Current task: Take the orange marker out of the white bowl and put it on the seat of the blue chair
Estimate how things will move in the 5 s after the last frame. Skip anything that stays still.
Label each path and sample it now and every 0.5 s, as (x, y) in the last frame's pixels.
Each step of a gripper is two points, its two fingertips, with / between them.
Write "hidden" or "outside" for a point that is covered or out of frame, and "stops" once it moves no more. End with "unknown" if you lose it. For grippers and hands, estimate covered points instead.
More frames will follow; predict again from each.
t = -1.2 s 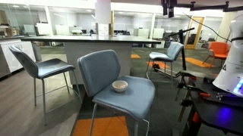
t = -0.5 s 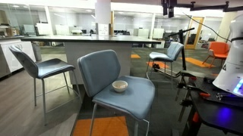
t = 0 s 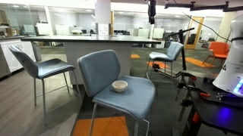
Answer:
orange marker: (120, 87) (120, 87) (120, 87) (120, 87) (120, 87) (120, 87) (120, 87) (120, 87) (120, 86) (121, 83) (122, 81)
gripper: (151, 22)/(153, 23) (134, 43)/(132, 45) (128, 60)/(124, 62) (126, 71)/(121, 73) (124, 78)/(120, 79) (124, 83)/(120, 85) (124, 84)/(120, 86) (123, 86)/(121, 87) (122, 86)/(122, 87) (121, 83)/(120, 84) (123, 81)/(122, 81)

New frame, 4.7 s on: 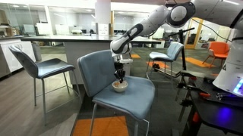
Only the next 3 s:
orange marker: (121, 82) (122, 80) (123, 78) (124, 78) (122, 87) (121, 94) (123, 99)
gripper: (122, 83)/(121, 83) (124, 80)/(123, 80) (129, 77)/(129, 77) (125, 78)/(125, 78) (123, 85)/(122, 85) (122, 94)/(122, 95) (122, 92)/(121, 94)

